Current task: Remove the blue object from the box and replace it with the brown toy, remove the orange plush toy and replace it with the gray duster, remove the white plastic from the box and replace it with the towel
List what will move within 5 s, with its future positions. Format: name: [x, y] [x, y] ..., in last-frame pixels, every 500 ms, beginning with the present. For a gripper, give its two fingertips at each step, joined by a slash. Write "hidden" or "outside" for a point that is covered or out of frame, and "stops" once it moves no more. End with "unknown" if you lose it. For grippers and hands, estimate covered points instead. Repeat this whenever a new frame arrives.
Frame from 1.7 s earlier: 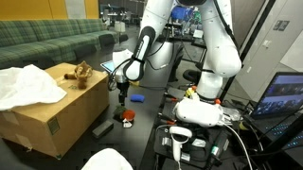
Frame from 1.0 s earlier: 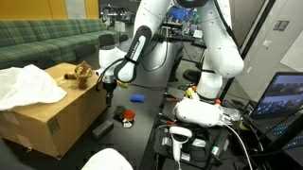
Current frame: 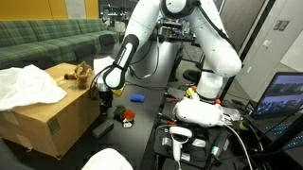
gripper: [110, 107]/[106, 116] [109, 109]/[103, 117] [116, 108]/[109, 115] [128, 107]/[122, 116] [126, 108]/[121, 119] [123, 115]/[118, 126] [113, 115]/[109, 126] [108, 116]/[104, 126] [110, 120]/[106, 130] [110, 123]/[106, 133] [110, 124]/[107, 134]

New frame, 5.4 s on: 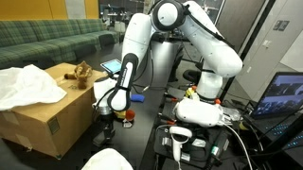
gripper: [112, 129]/[110, 140] [112, 130]/[110, 141] [104, 124]/[105, 136] [102, 122]/[107, 133] [104, 124]/[110, 134] [104, 126]/[111, 135] [108, 126]/[115, 134] [113, 126]/[118, 132] [114, 127]/[115, 128] [114, 128]/[114, 128] [108, 123]/[112, 128]

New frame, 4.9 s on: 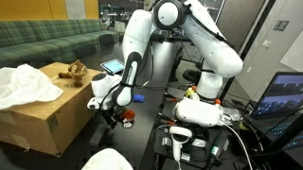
gray duster: [98, 135] [98, 135] [98, 135] [98, 135] [98, 135] [97, 135] [96, 136] [94, 135] [101, 129] [114, 121] [121, 105]
gripper: [109, 124]/[113, 128] [98, 119]/[107, 126] [94, 119]/[103, 127] [93, 122]/[103, 129] [97, 125]/[107, 131] [95, 125]/[104, 132] [94, 126]/[104, 133] [96, 128]/[104, 133] [100, 126]/[106, 130] [116, 117]/[121, 121] [125, 98]/[130, 103]

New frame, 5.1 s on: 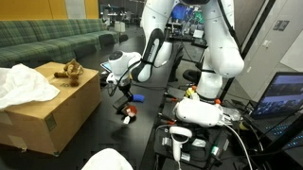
gray duster: [121, 102] [115, 78] [102, 57] [90, 48] [81, 53] [70, 59] [59, 64] [56, 66] [60, 74] [54, 83] [54, 83]
gripper: [126, 96]/[130, 101] [122, 75]/[125, 80] [112, 52]/[112, 58] [103, 47]/[102, 52] [97, 53]/[94, 57] [86, 56]/[81, 59] [76, 66]/[68, 69] [72, 68]/[62, 70] [74, 66]/[60, 68] [75, 64]/[58, 67] [69, 57]/[55, 63]

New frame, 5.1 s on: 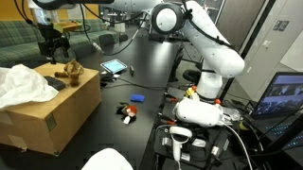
gray duster: [54, 83] [54, 83] [54, 83] [54, 83] [54, 83] [54, 83] [54, 83] [55, 82] [56, 81] [61, 79] [63, 77]
white plastic bag: [21, 87] [21, 87] [21, 87] [21, 87] [21, 87] [21, 87] [21, 87] [21, 87] [22, 85] [25, 81] [26, 79]
gripper: [67, 57]/[55, 63] [76, 62]/[72, 68] [78, 61]/[78, 68] [71, 71]/[71, 80] [62, 73]/[56, 80] [49, 78]/[36, 86] [32, 84]/[14, 96] [33, 81]/[14, 92] [43, 82]/[25, 92] [55, 80]/[42, 91] [56, 80]/[52, 85]

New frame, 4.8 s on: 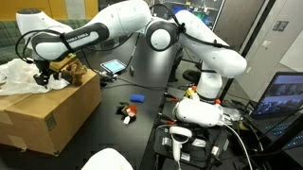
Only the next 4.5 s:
white plastic bag: [26, 79] [26, 80] [23, 81] [34, 86] [57, 95] [84, 109] [104, 119] [98, 121] [96, 124] [100, 127]
gripper: [57, 80]/[49, 87] [52, 79]/[52, 81] [42, 72]/[42, 72] [54, 69]/[54, 69] [81, 79]/[81, 79] [106, 93]/[106, 93] [117, 98]/[117, 98] [104, 99]/[105, 100] [104, 99]/[109, 105] [117, 96]/[125, 105]

